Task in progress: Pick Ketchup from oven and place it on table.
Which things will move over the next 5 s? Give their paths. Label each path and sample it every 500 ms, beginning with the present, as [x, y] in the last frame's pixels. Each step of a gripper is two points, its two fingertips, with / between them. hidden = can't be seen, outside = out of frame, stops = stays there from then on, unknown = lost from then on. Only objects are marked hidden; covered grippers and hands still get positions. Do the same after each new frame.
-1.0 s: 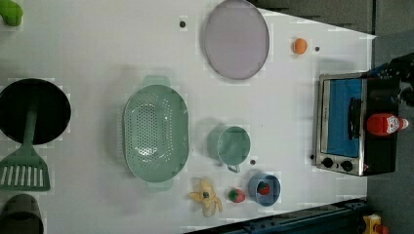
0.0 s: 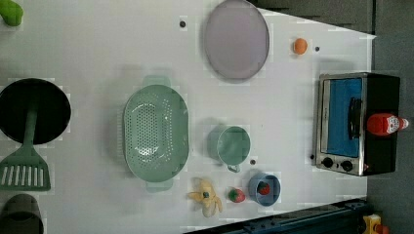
red ketchup bottle: [386, 124] [386, 124] [386, 124] [385, 126] [385, 125] [389, 125] [397, 120] [400, 96] [364, 88] [310, 106] [288, 122]
black robot gripper: outside outside [408, 111]/[412, 141] [394, 114]/[392, 142] [386, 111]/[390, 138] [388, 114]/[393, 137] [390, 109]/[400, 130] [391, 84]/[409, 104] [352, 81]/[375, 99] [296, 104]/[318, 120] [276, 116]/[295, 132]

